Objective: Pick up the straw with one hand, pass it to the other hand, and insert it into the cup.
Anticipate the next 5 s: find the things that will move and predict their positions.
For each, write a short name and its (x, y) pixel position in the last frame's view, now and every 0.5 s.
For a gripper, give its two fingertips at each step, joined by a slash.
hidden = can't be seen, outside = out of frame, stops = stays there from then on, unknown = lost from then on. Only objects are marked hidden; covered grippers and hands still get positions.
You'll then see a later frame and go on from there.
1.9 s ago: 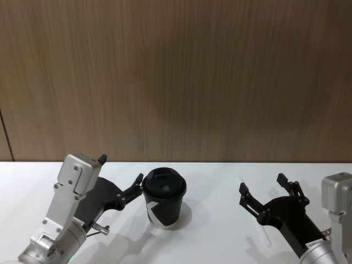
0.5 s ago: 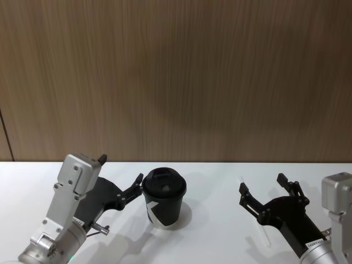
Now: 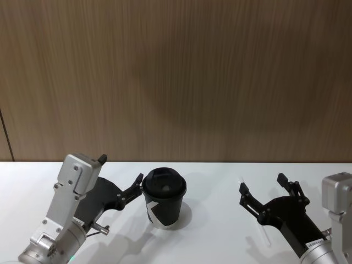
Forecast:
robot's right gripper: (244, 185)/(281, 175) (251, 185)/(288, 175) (252, 196)/(288, 183) (248, 211)/(283, 196) (249, 219)/(284, 206) (248, 222)/(281, 211) (246, 226)/(278, 213) (245, 230)/(278, 219) (244, 231)/(276, 221) (243, 232)/(275, 222) (241, 233)/(273, 224)

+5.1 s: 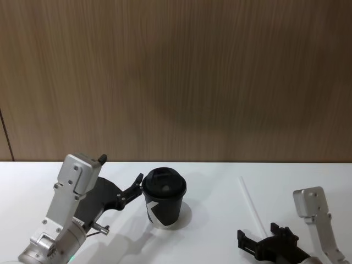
white straw: (255, 211) (253, 211) (251, 212) (248, 211) (244, 210) (244, 194) (245, 175) (238, 157) (230, 136) (227, 130) (226, 128)
robot's left gripper: (105, 156)/(140, 175) (105, 156)/(140, 175) (105, 156)/(140, 175) (105, 156)/(140, 175) (105, 156)/(140, 175) (105, 156)/(140, 175) (105, 156)/(140, 175) (105, 156)/(140, 175) (105, 156)/(140, 175) (105, 156)/(140, 175) (110, 145)/(145, 164)
robot's right gripper: (240, 233)/(272, 225) (240, 235)/(270, 228) (246, 234)/(263, 231) (254, 234)/(257, 233) (258, 233)/(259, 233) (266, 219)/(267, 219) (270, 202)/(271, 202) (271, 186)/(272, 185) (271, 169)/(271, 168) (270, 162)/(270, 161) (270, 160)/(270, 159)

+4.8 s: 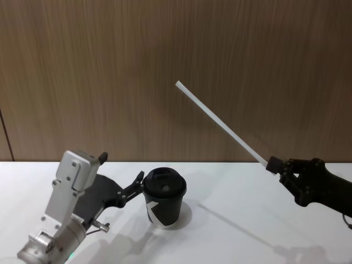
robot's left gripper: (106, 153)/(141, 172) (120, 126)/(155, 144) (142, 100)/(177, 116) (159, 91)/(191, 101) (170, 101)/(200, 104) (184, 108)/(211, 107) (191, 104)/(217, 101) (198, 100)/(213, 98) (202, 100)/(206, 100) stops

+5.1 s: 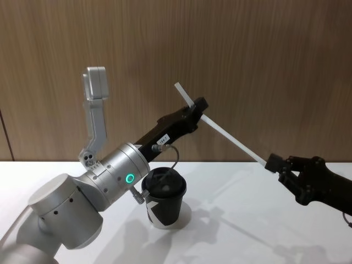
white straw: (222, 130) (213, 129) (205, 127) (195, 121) (191, 121) (190, 121) (188, 123) (182, 125) (175, 132) (170, 137) (167, 140)
robot's left gripper: (202, 100)/(203, 100) (203, 100)/(204, 100) (199, 97)/(200, 97) (192, 91)/(193, 91) (189, 88)/(190, 88) (192, 88)/(194, 89) (193, 92)/(194, 93) (189, 94)/(190, 95) (182, 102)/(183, 103) (179, 111)/(180, 112) (175, 111)/(177, 112)
robot's right gripper: (269, 160)/(270, 157) (262, 164)/(271, 151) (259, 171)/(275, 146) stops

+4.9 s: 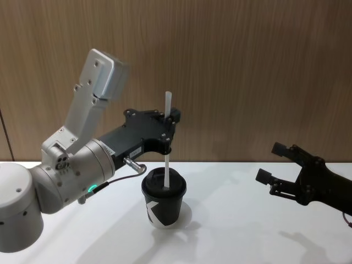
white straw: (167, 140) (165, 140) (167, 142) (166, 143) (166, 144) (167, 144) (167, 154) (167, 177) (169, 192) stops
robot's left gripper: (176, 111)/(177, 112) (174, 111)/(175, 112) (176, 115)/(177, 115) (174, 115)/(175, 116) (172, 114)/(174, 115) (175, 117)/(176, 118) (175, 119)/(177, 119) (170, 114)/(185, 123) (165, 112)/(194, 129) (158, 116)/(191, 137) (143, 107)/(178, 127)
robot's right gripper: (259, 172)/(275, 146) (259, 172)/(275, 146) (259, 172)/(275, 146) (259, 172)/(275, 146) (259, 172)/(275, 146) (259, 172)/(275, 146) (259, 172)/(275, 146) (259, 172)/(275, 146) (258, 159)/(276, 134) (250, 114)/(272, 92) (233, 121)/(252, 95)

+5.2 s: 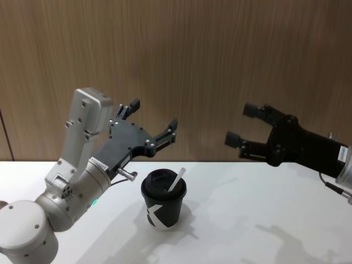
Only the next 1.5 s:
robot's left gripper: (138, 100)/(175, 121) (136, 95)/(173, 115) stops
robot's right gripper: (228, 134)/(246, 106) (224, 135)/(245, 109) (226, 117)/(254, 101) (229, 105)/(260, 95)

